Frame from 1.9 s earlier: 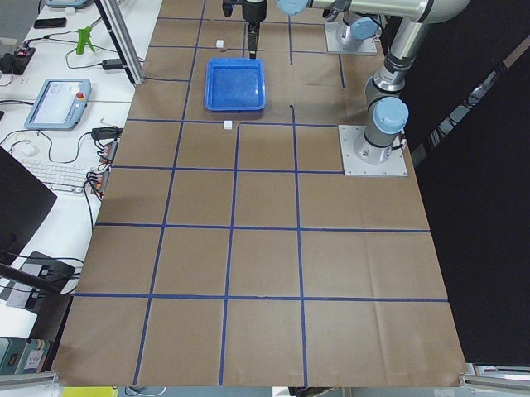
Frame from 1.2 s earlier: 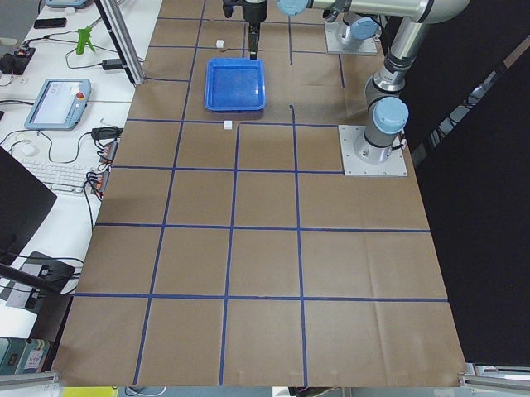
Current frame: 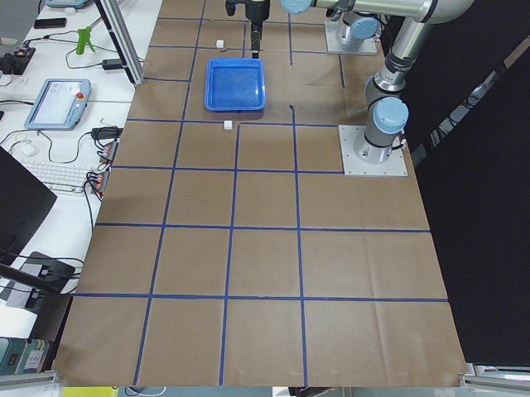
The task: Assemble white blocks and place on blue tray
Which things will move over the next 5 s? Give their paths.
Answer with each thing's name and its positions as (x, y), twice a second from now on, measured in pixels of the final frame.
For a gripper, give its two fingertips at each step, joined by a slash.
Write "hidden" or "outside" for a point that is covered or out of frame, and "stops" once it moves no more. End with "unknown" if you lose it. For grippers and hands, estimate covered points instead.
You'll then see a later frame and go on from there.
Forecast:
white block: (228, 125) (228, 125) (228, 125) (228, 125) (228, 125) (228, 125) (228, 125) (227, 125) (227, 125) (229, 113) (231, 99)
robot's left gripper: (256, 58)/(257, 43) (254, 60)/(256, 45) (245, 72)/(247, 57) (234, 92)/(236, 76) (231, 114)/(234, 99) (229, 125)/(232, 110) (230, 130)/(233, 115) (229, 131)/(232, 117) (228, 127)/(230, 121) (225, 117)/(227, 112) (230, 99)/(236, 96)
robot's right gripper: outside outside outside outside outside (235, 14)/(217, 14) (234, 32)/(218, 31) (232, 38)/(216, 37) (233, 40)/(216, 39) (234, 43)/(219, 42) (230, 44)/(221, 43)

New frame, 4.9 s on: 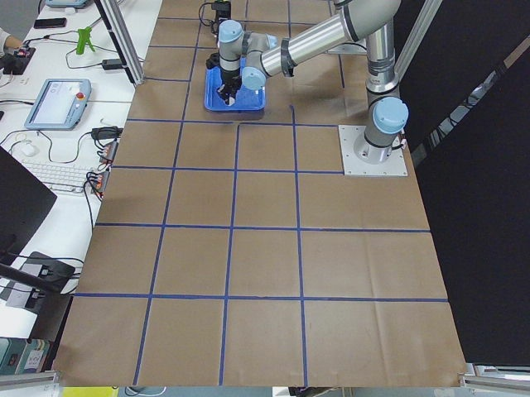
white block: (231, 101) (234, 91) stops
white block: (219, 44) (219, 42) (219, 36) (219, 26) hidden hidden hidden hidden (236, 72) (236, 77) (236, 81)
robot's left gripper: (229, 102)/(234, 98) (234, 89)/(241, 89) (232, 86)/(240, 86) (233, 88)/(240, 88) (230, 87)/(246, 87) (231, 72)/(250, 72) (239, 60)/(261, 56) (250, 59)/(270, 51) (255, 58)/(269, 45) (257, 56)/(262, 41) (258, 55)/(260, 39)
robot's right gripper: (230, 44)/(220, 43) (228, 43)/(221, 43) (223, 36)/(217, 35) (228, 25)/(221, 24) (240, 23)/(234, 22) (243, 27)/(236, 26) (245, 42)/(237, 41) (243, 60)/(236, 60) (242, 72)/(235, 72) (241, 77)/(234, 76) (242, 79)/(235, 79)

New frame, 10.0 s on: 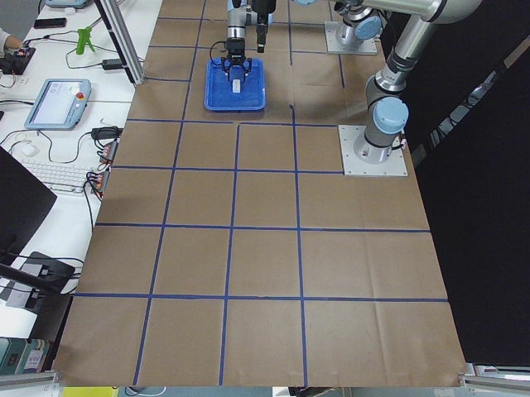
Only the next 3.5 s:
robot's right gripper: (246, 81)/(231, 81) (246, 79)/(228, 78) (240, 67)/(222, 65) (242, 43)/(225, 40) (251, 16)/(240, 9) outside outside outside

